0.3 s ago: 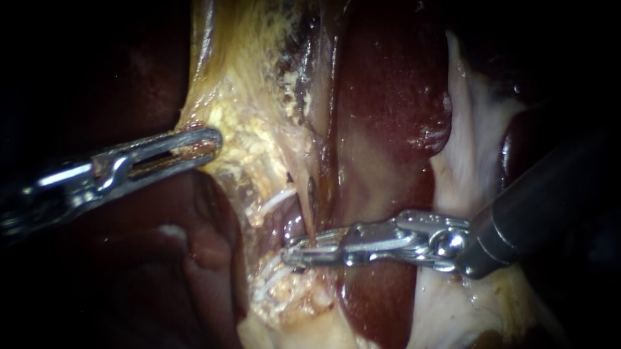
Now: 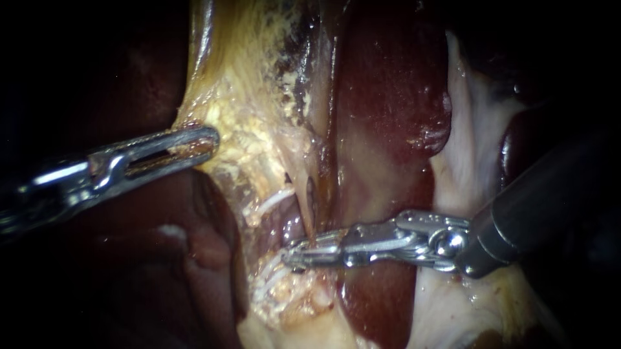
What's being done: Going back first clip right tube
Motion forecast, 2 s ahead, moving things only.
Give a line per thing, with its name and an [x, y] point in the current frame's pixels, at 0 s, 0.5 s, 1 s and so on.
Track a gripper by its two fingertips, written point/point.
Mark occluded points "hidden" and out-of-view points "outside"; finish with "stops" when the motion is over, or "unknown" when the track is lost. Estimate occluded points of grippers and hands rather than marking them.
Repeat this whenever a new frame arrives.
left gripper: [215, 133]/[212, 149] [215, 133]/[211, 149] [214, 133]/[211, 149] [215, 133]/[211, 149] [238, 132]/[236, 148]
right gripper: [286, 251]/[284, 259] [310, 232]/[303, 273] [337, 208]/[335, 266] [371, 169]/[370, 235] [379, 159]/[378, 227]

